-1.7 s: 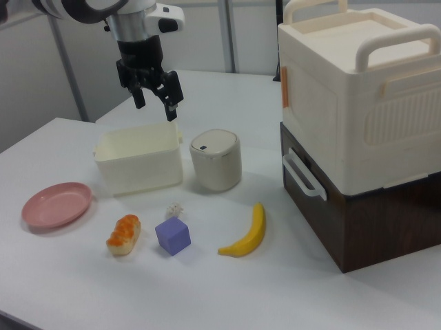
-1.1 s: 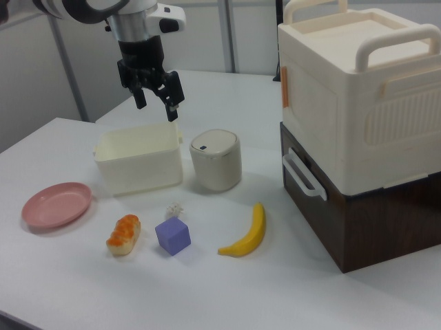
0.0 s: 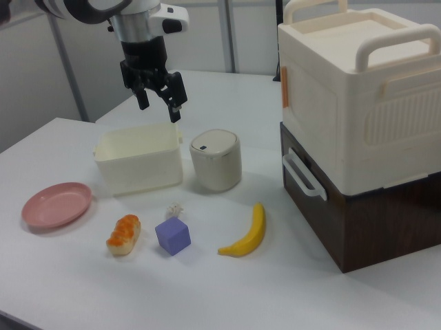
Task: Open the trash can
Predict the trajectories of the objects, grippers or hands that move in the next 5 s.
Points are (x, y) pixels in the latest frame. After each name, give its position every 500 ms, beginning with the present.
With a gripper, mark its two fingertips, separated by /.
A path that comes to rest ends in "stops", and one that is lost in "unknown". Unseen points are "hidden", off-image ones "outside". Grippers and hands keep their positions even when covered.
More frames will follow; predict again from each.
gripper: (177, 120)/(148, 109) (181, 121)/(152, 112) (181, 121)/(152, 112) (181, 122)/(151, 114) (179, 125)/(153, 118) (167, 135)/(167, 135) (195, 127)/(195, 127) (199, 135)/(199, 135) (207, 138)/(207, 138) (210, 143)/(210, 143) (211, 142)/(211, 142)

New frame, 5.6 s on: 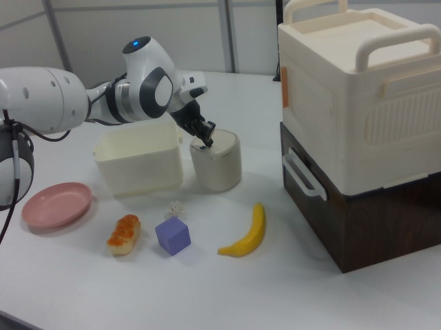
gripper: (213, 144)/(213, 144) (213, 146)/(213, 146) (209, 144)/(209, 144) (210, 144)/(209, 144) (211, 133)/(211, 133) (199, 101)/(199, 101) (161, 92)/(160, 92) (140, 105)/(140, 105) (135, 108)/(135, 108) (142, 110)/(122, 104) (162, 103)/(136, 90)

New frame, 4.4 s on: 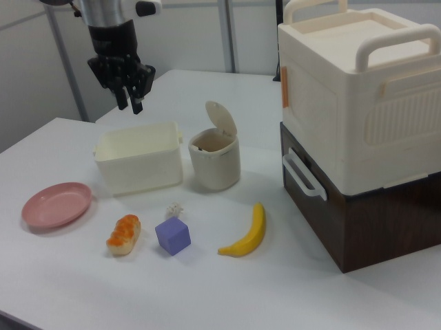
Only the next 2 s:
gripper: (139, 112)/(127, 108) (162, 101)/(134, 89) (157, 110)/(131, 96) (152, 108)/(126, 95) (152, 110)/(126, 96)

